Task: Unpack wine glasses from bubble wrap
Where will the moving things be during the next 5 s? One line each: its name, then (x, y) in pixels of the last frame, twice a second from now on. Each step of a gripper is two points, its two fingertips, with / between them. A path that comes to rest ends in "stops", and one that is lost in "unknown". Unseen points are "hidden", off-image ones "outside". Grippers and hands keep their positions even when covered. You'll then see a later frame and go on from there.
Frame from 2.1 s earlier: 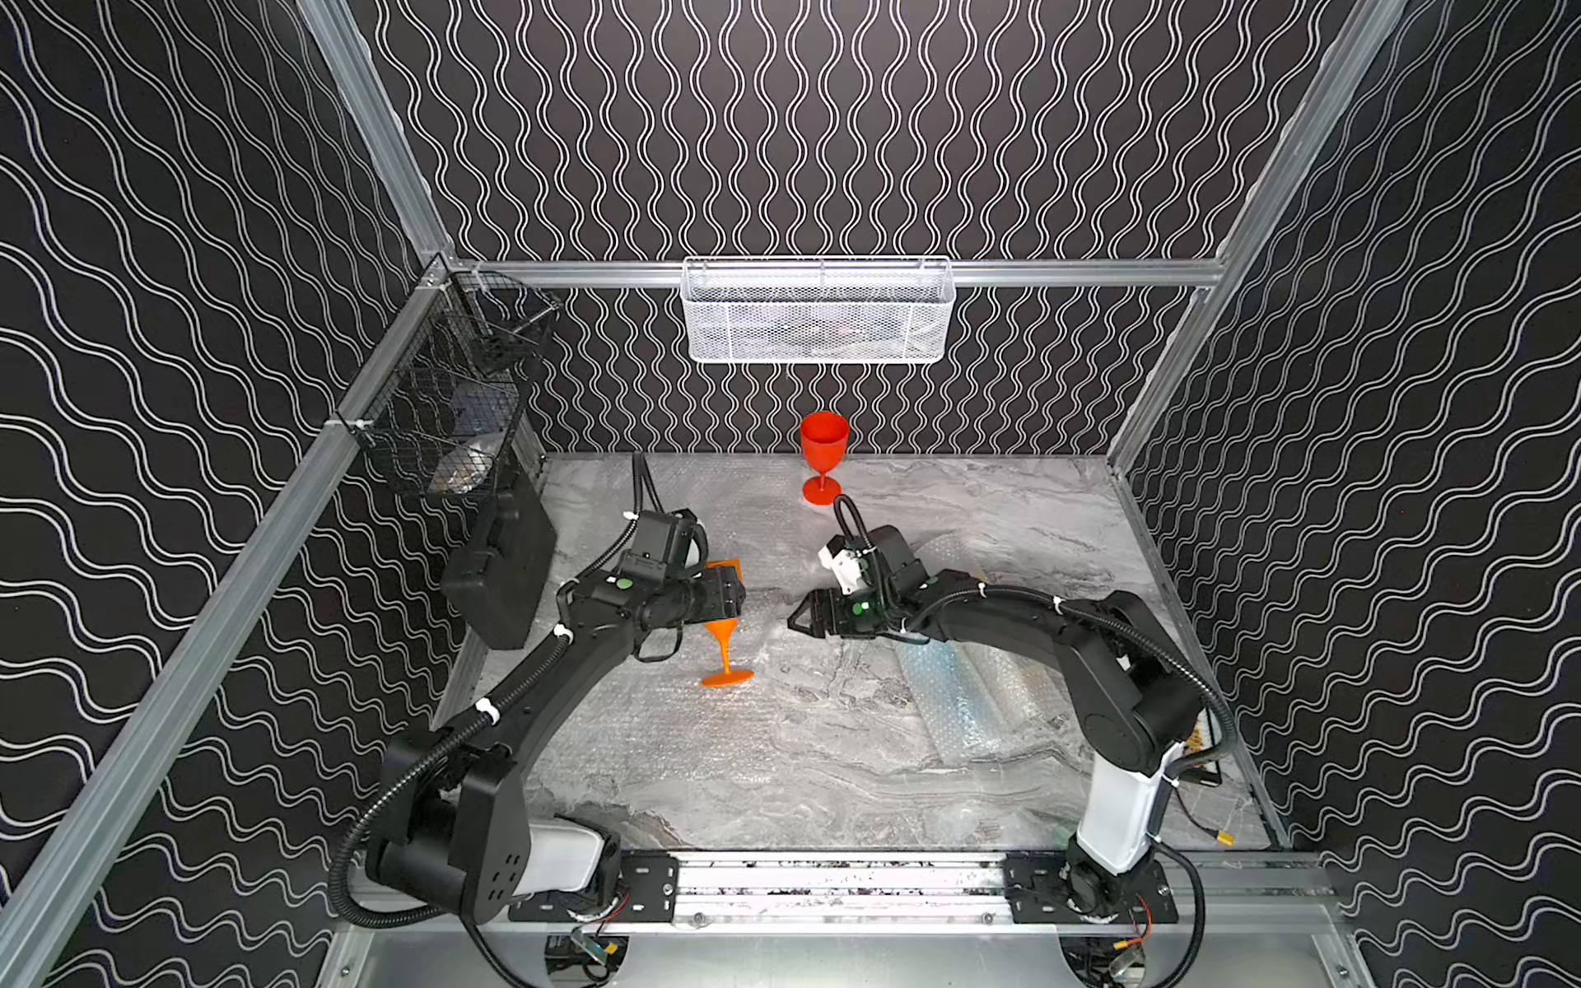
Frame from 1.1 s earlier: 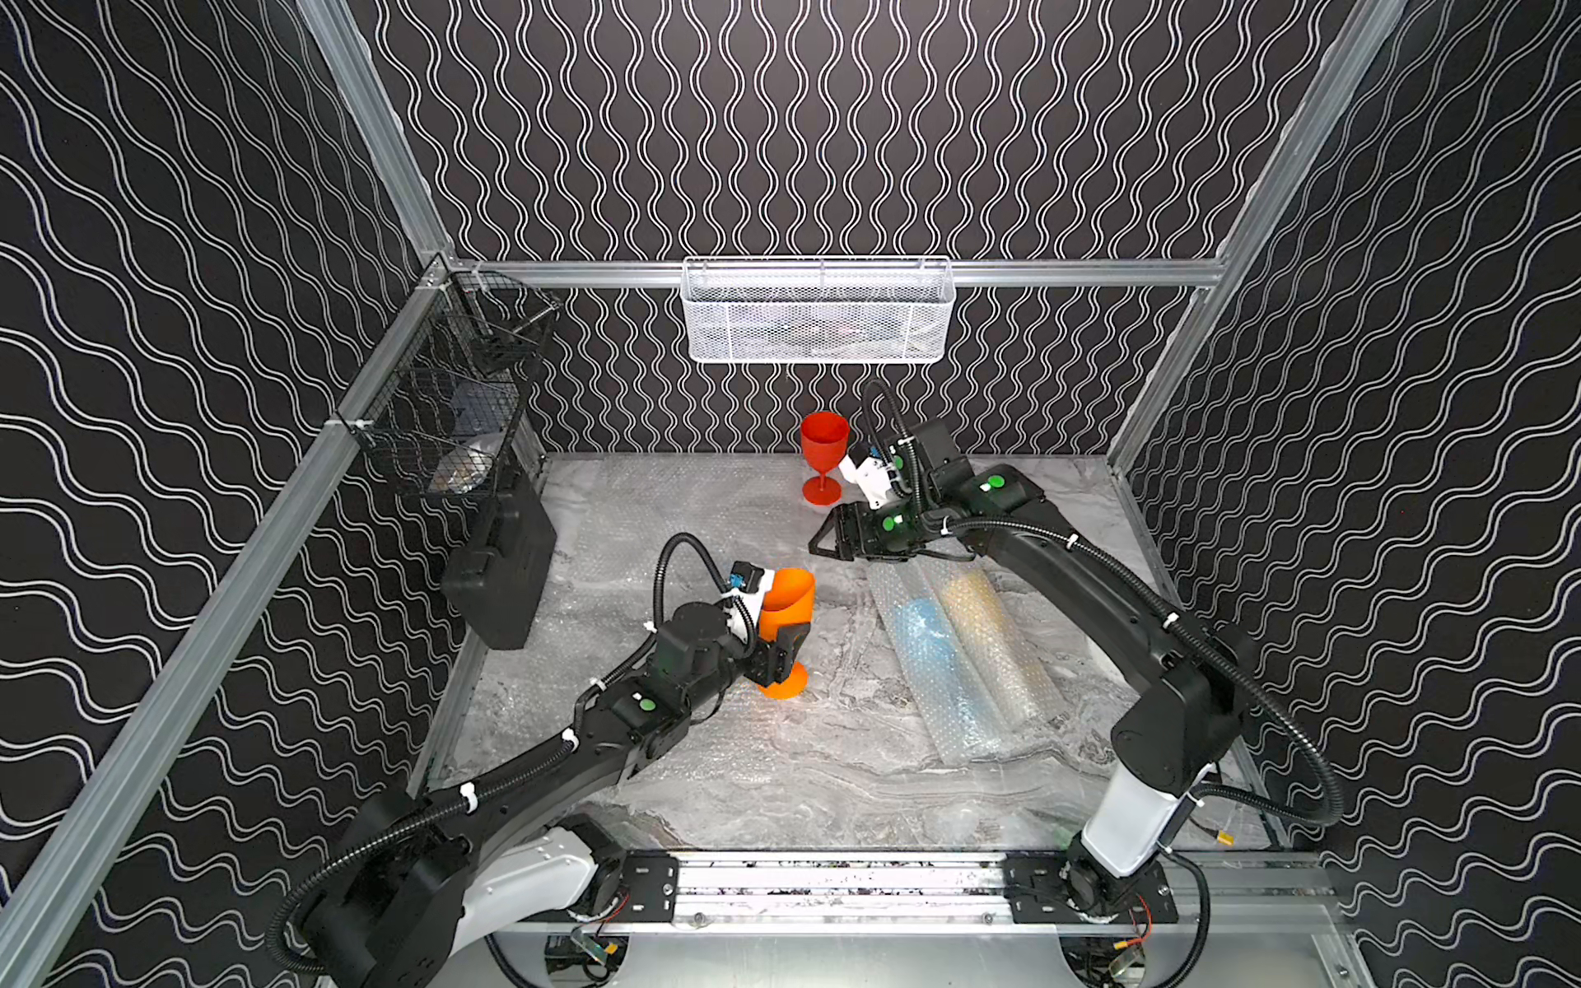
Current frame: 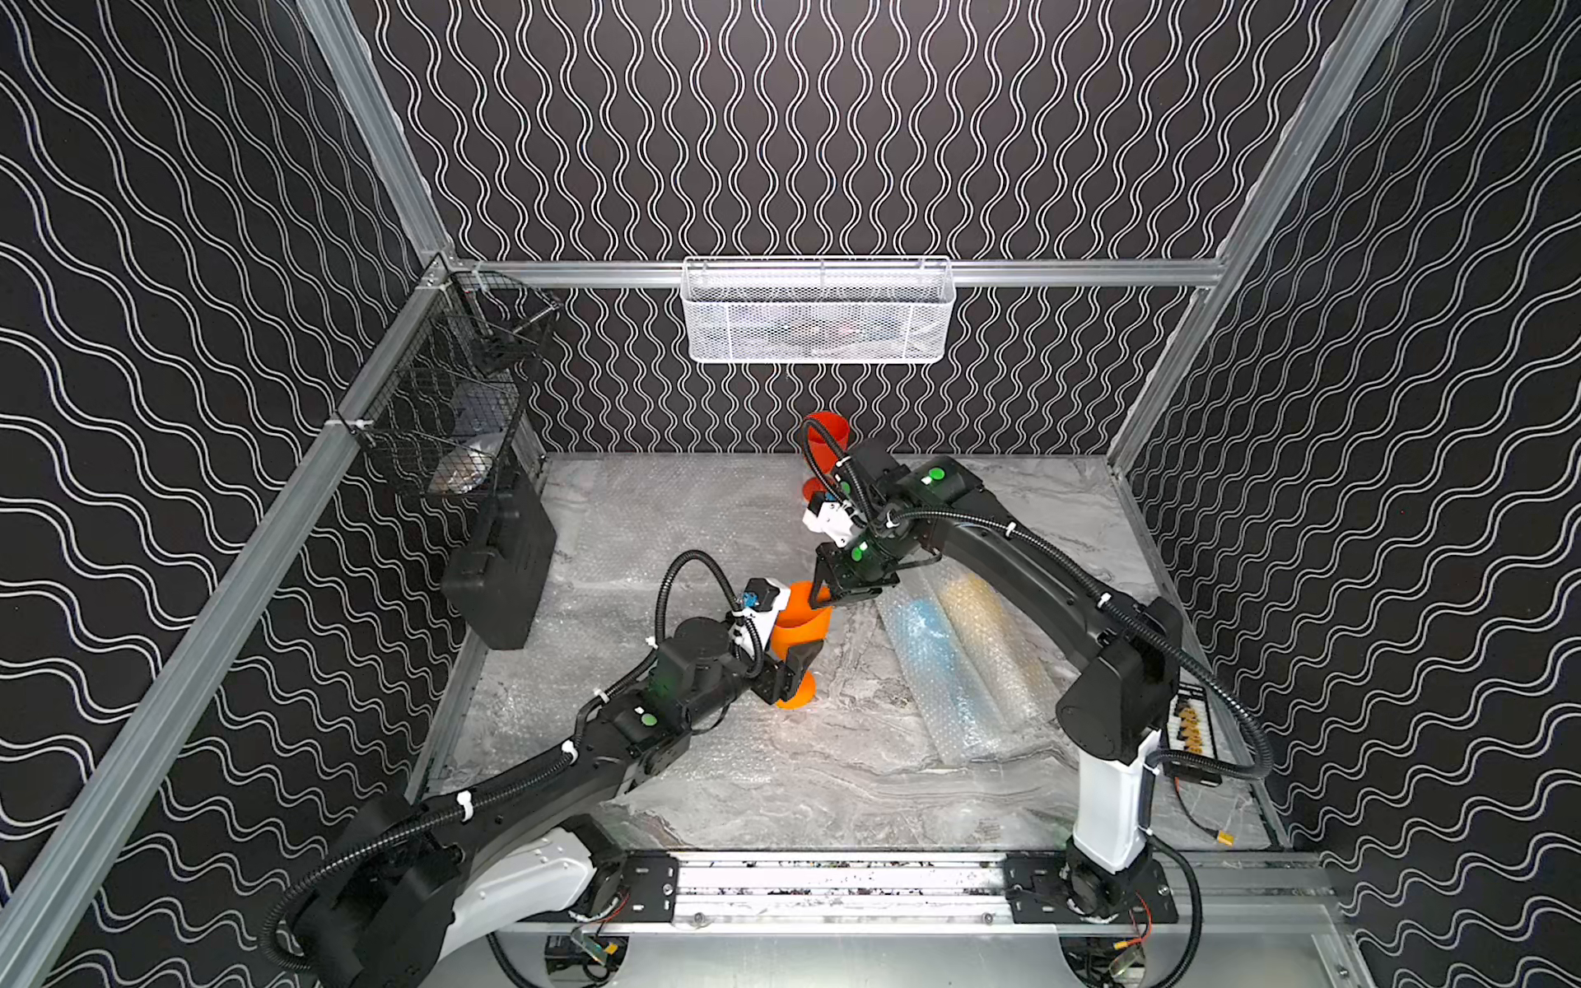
orange wine glass: (800, 640) (793, 640) (810, 615) (833, 538) (847, 506) (837, 489) stops
robot's left gripper: (783, 616)/(821, 644) (782, 612)/(828, 646) (778, 609)/(830, 646) (749, 600)/(808, 627) (728, 599)/(789, 617) stops
robot's right gripper: (811, 605)/(824, 603) (820, 605)/(822, 604) (837, 588)/(839, 587) (866, 515)/(867, 515) (878, 486)/(879, 486) (867, 473)/(868, 473) (864, 477)/(866, 477) (861, 481)/(862, 481) stops

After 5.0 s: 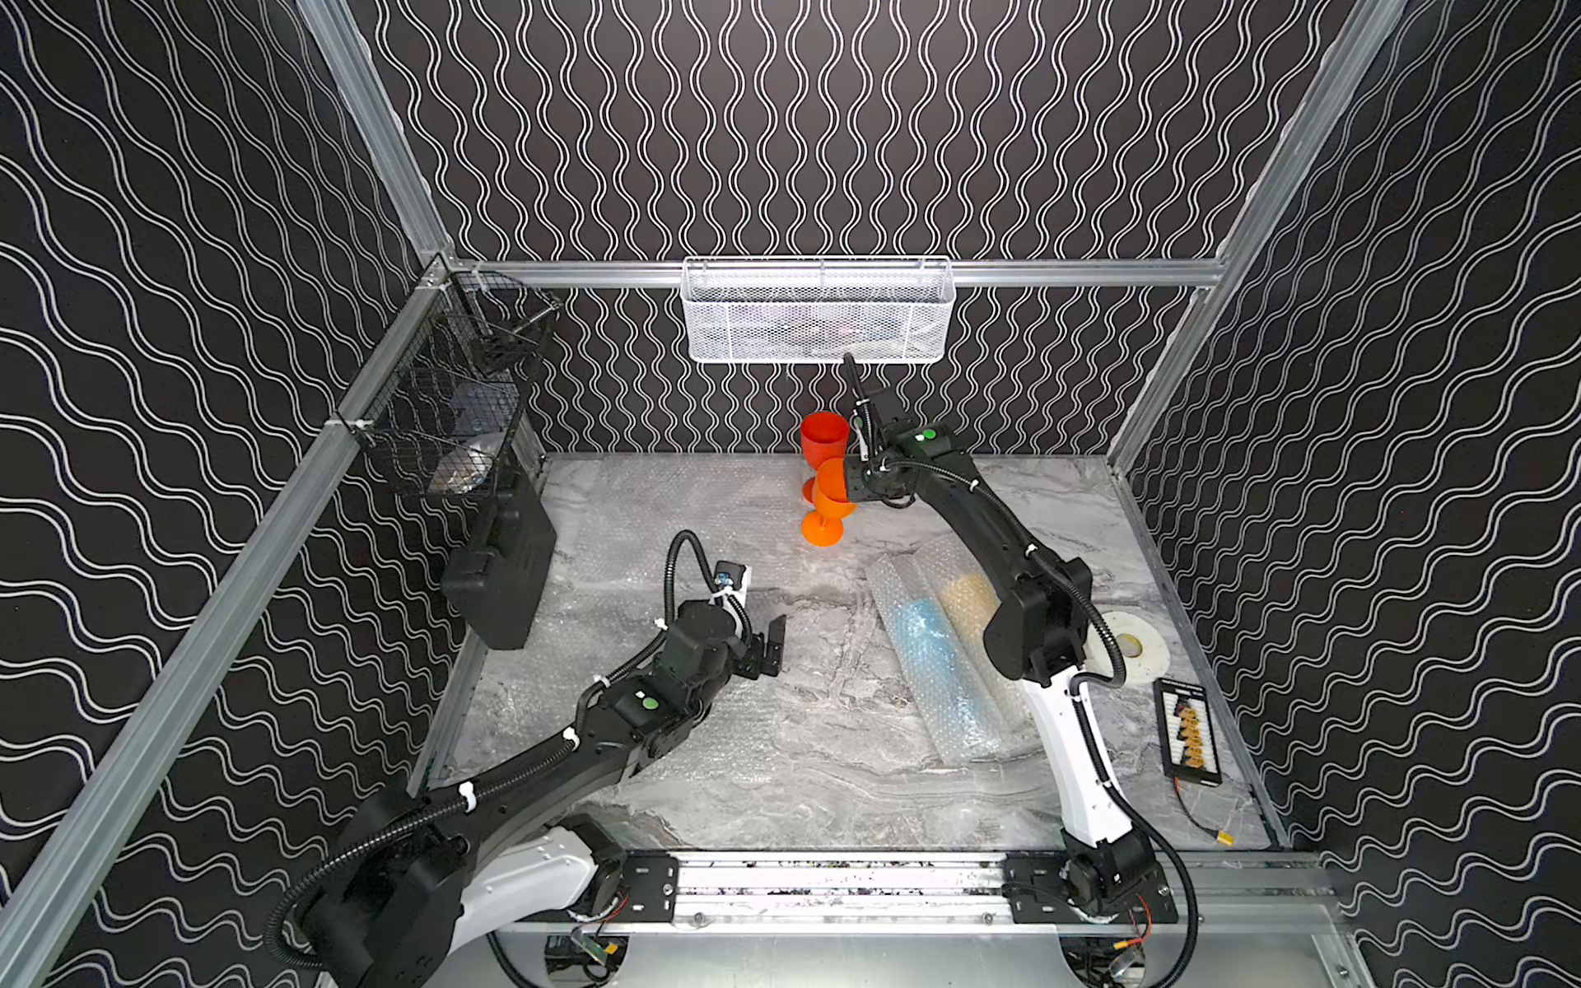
bubble-wrapped blue glass: (934, 659) (934, 659) (934, 659) (934, 659) (934, 659) (926, 663) (889, 680) (870, 688) (862, 690) stops
robot's left gripper: (723, 603)/(784, 619) (723, 603)/(784, 620) (723, 604)/(784, 620) (725, 606)/(785, 623) (736, 611)/(795, 629) (745, 615)/(802, 633) (746, 611)/(803, 630) (745, 608)/(803, 626) (745, 609)/(803, 627) (747, 610)/(805, 629) (770, 603)/(827, 621)
robot's right gripper: (854, 487)/(873, 485) (850, 478)/(874, 476) (850, 473)/(874, 471) (858, 497)/(884, 498) (941, 583)/(968, 587) (924, 625)/(961, 631) (885, 647)/(914, 654) (847, 652)/(876, 664) (929, 592)/(965, 611) (992, 601)/(1028, 627) (932, 613)/(966, 636)

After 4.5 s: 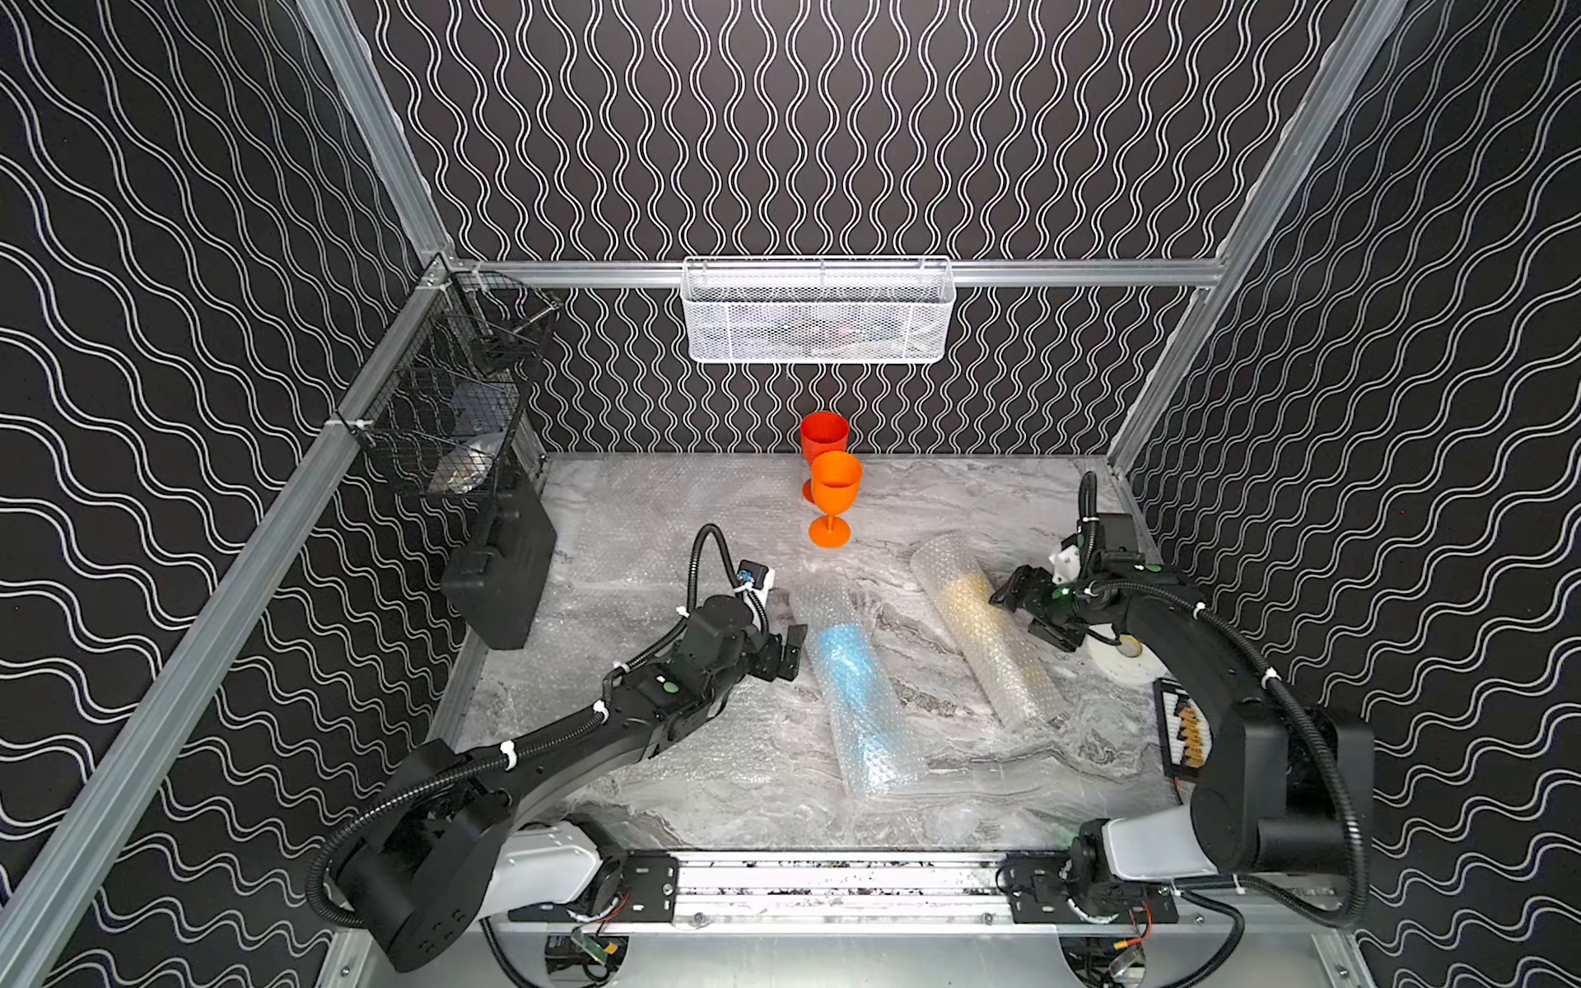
bubble-wrapped yellow glass: (988, 635) (967, 640) (945, 646) (937, 651) (936, 652) (936, 652) (936, 652) (936, 652) (934, 655) stops
robot's left gripper: (747, 610)/(805, 629) (770, 603)/(827, 621) (846, 598)/(902, 619) (854, 607)/(910, 628) (851, 607)/(908, 626) (851, 608)/(909, 626) (855, 594)/(911, 606) (854, 603)/(899, 613) (864, 599)/(913, 609) (874, 603)/(920, 611) (886, 605)/(906, 608)
robot's right gripper: (992, 601)/(1028, 627) (932, 613)/(966, 636) (960, 587)/(990, 613) (920, 625)/(958, 640) (916, 615)/(954, 630) (916, 629)/(953, 640) (908, 630)/(941, 643) (949, 616)/(977, 632) (938, 637)/(958, 648) (924, 638)/(942, 649) (930, 628)/(948, 638)

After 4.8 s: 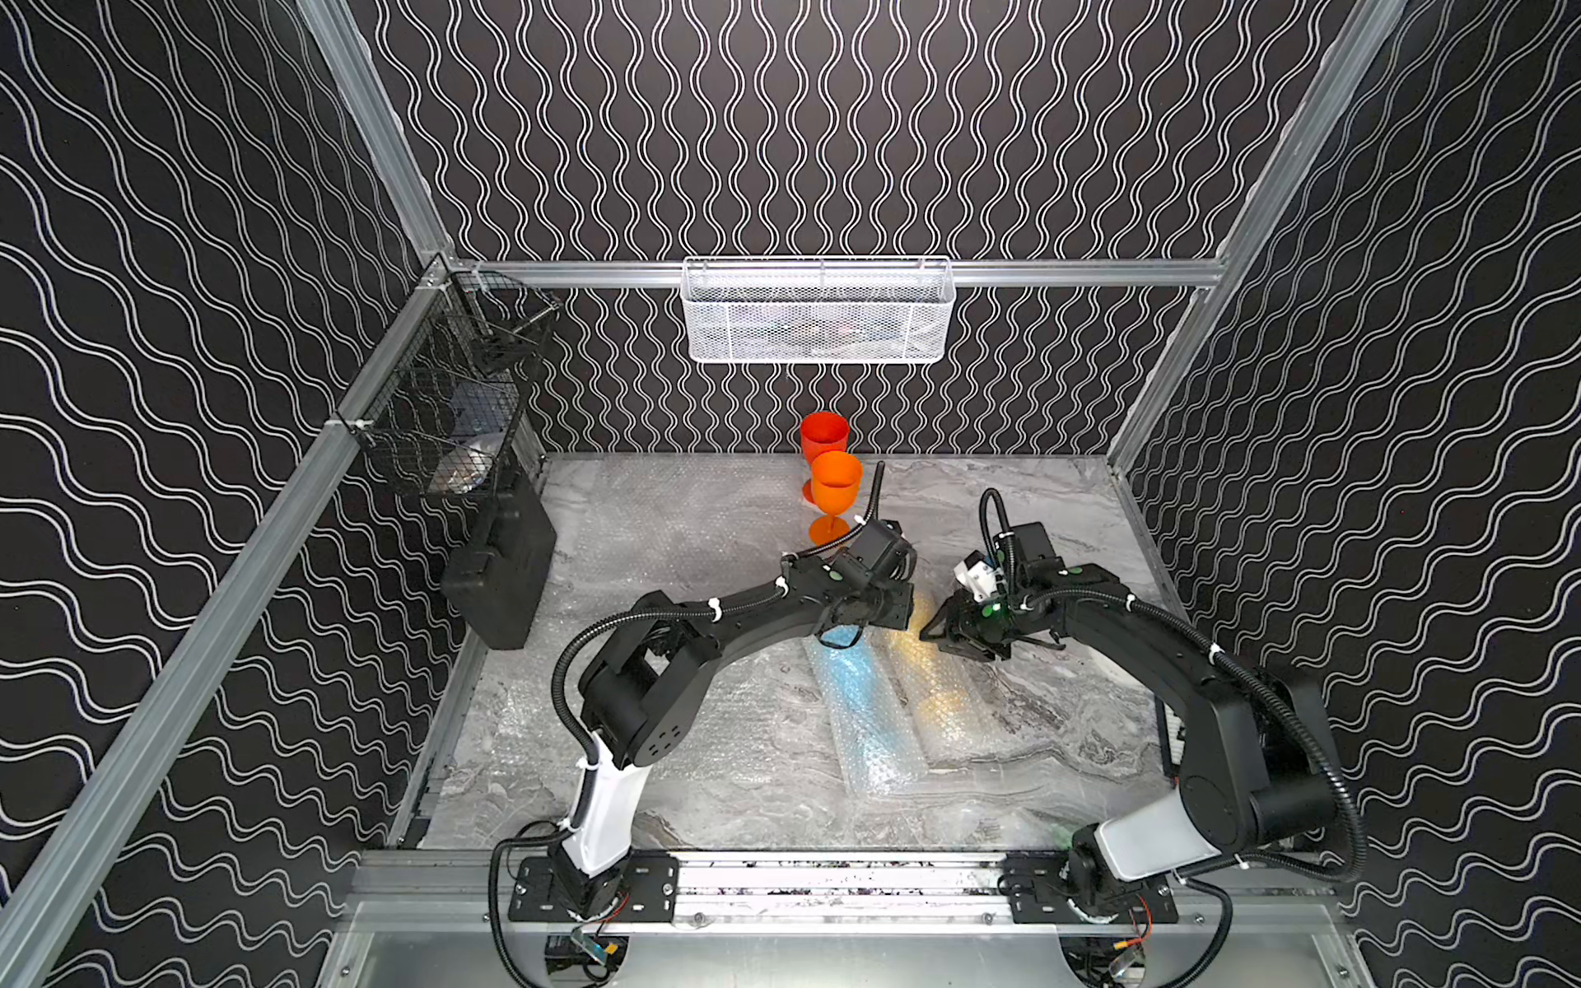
robot's left gripper: (887, 605)/(911, 609) (879, 605)/(898, 608) (878, 605)/(897, 608) (878, 604)/(898, 607) (881, 601)/(904, 604) (898, 603)/(933, 609) (909, 620)/(939, 625) (912, 611)/(923, 614) (903, 619)/(907, 620) (911, 611)/(913, 612) (914, 610)/(917, 611)
robot's right gripper: (921, 637)/(938, 647) (949, 633)/(967, 645) (942, 648)/(960, 659) (934, 650)/(951, 657) (948, 641)/(951, 642) (951, 641)/(952, 641) (941, 637)/(942, 637) (943, 623)/(946, 626) (939, 623)/(947, 628) (935, 592)/(949, 598) (928, 604)/(945, 607)

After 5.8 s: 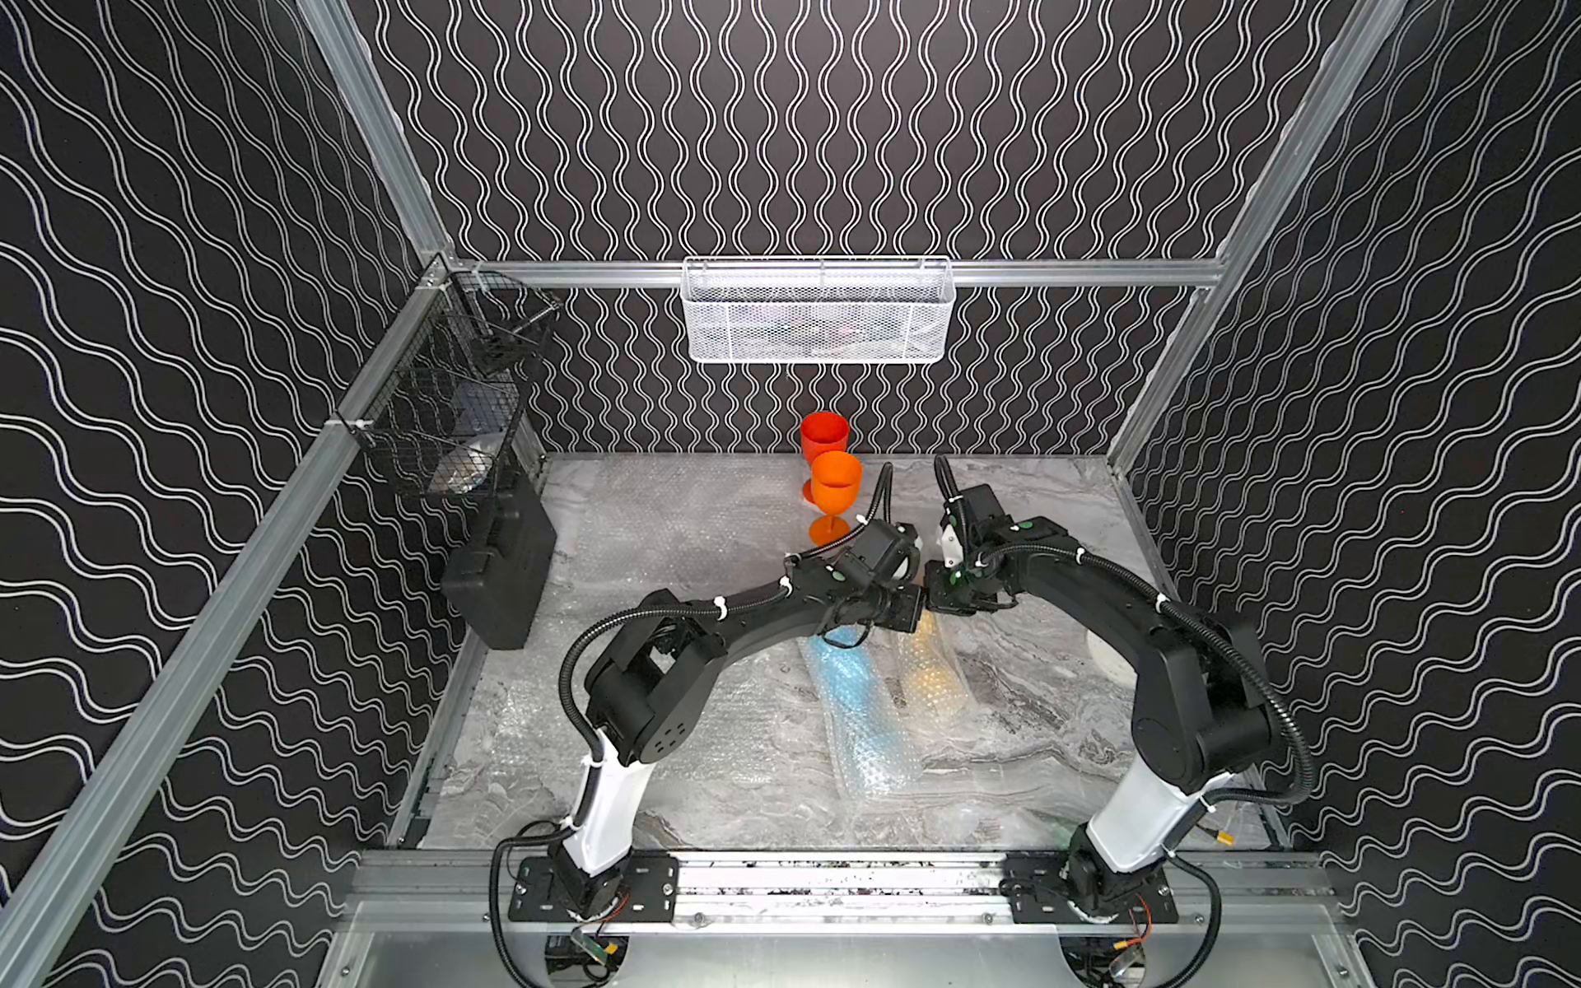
robot's right gripper: (929, 605)/(935, 606) (937, 604)/(938, 605) (937, 606)/(939, 606) (938, 607)/(939, 607) (940, 604)/(941, 604) (947, 601)/(948, 601) (949, 600)/(951, 601) (952, 599)/(953, 599) (955, 598)/(957, 599) (962, 597)/(963, 598) (974, 597)/(975, 598)

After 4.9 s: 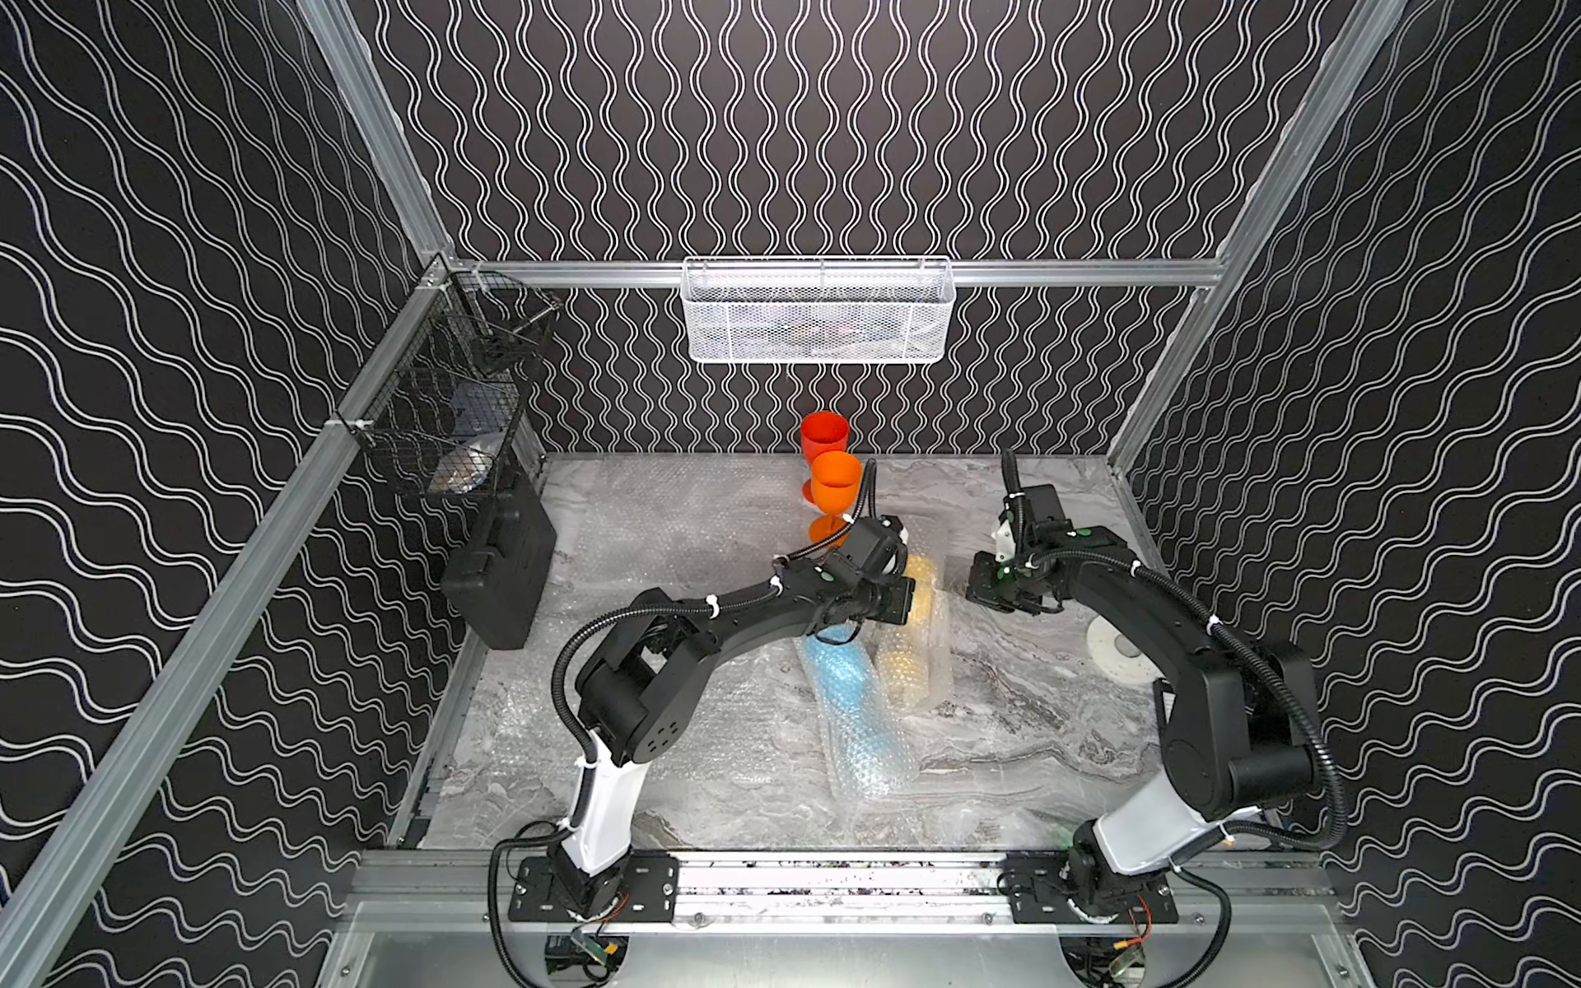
bubble-wrapped yellow glass: (914, 622) (912, 625) (917, 627) (917, 627) (917, 627) (912, 617) (924, 610) (956, 576) (968, 544) (979, 525) (982, 521)
robot's left gripper: (905, 600)/(906, 600) (903, 600)/(904, 601) (907, 599)/(908, 599) (909, 599)/(910, 599) (907, 601)/(908, 601) (890, 601)/(891, 601) (899, 597)/(900, 597) (933, 559)/(933, 559) (938, 532)/(939, 532) (948, 520)/(949, 520) (951, 513)/(951, 513)
robot's right gripper: (972, 597)/(973, 597) (952, 590)/(971, 596) (928, 590)/(945, 594) (925, 594)/(938, 596) (933, 595)/(934, 596) (953, 594)/(955, 594) (974, 584)/(975, 584) (1003, 544)/(1004, 544) (1022, 511)/(1024, 512) (1045, 498)/(1046, 499) (1050, 503)/(1051, 504)

